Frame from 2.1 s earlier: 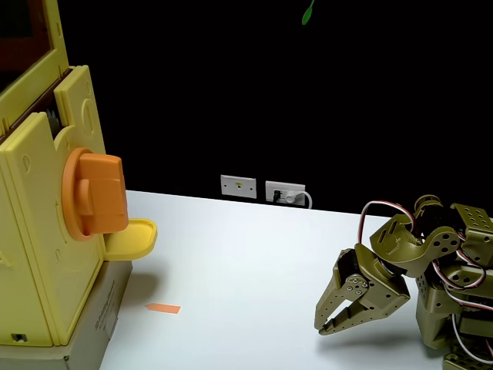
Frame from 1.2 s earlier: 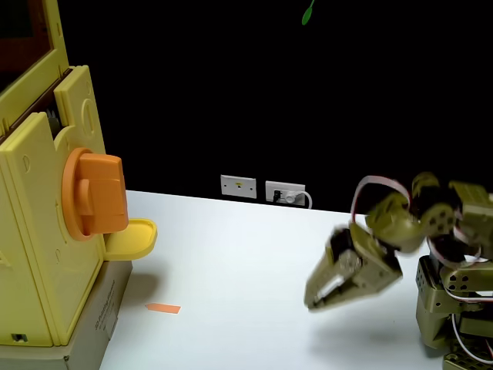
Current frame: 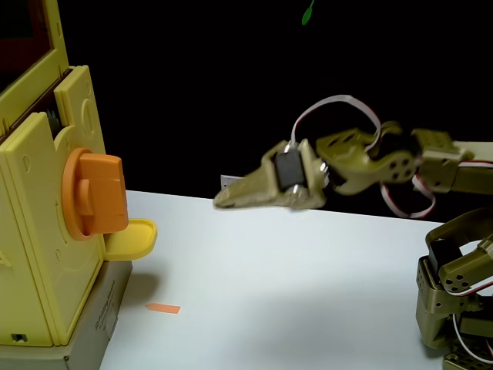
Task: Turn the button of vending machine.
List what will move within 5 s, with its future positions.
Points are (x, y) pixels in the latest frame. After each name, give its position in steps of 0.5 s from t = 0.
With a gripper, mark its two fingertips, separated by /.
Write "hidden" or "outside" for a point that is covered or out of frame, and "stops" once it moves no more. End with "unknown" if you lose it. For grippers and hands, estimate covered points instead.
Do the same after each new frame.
gripper: (214, 198)/(214, 198) (191, 213)/(191, 213) (159, 202)/(155, 209) (144, 193)/(132, 202) (122, 188)/(108, 195) (109, 185)/(97, 192) (109, 181)/(106, 183) (111, 184)/(108, 186) (107, 194)/(107, 185) (106, 197)/(109, 189) (108, 196)/(111, 192)

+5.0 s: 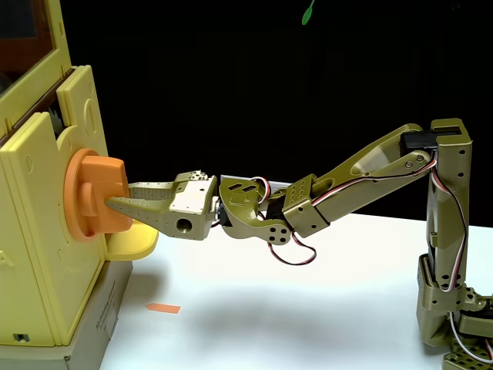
gripper: (108, 196)/(111, 192) (108, 203)/(114, 194) (159, 217)/(163, 190) (181, 222)/(176, 218) (134, 179)/(124, 196) (128, 177)/(115, 192) (114, 179)/(102, 191) (113, 182)/(110, 186) (111, 187)/(109, 187) (106, 195)/(107, 185) (106, 194)/(109, 190)

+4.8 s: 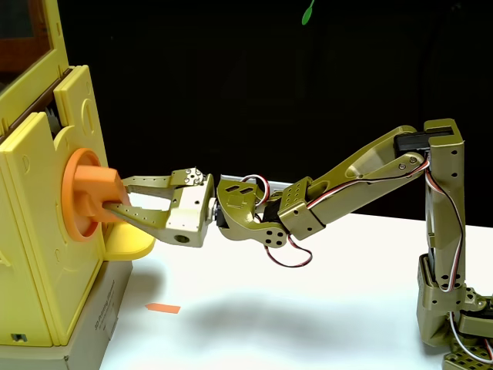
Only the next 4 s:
gripper: (105, 194)/(108, 185) (106, 195)/(109, 192) (106, 196)/(109, 194) (114, 203)/(124, 190) (198, 204)/(199, 182) (244, 219)/(244, 218) (265, 278)/(265, 277) (313, 332)/(313, 331) (323, 337)/(321, 336)

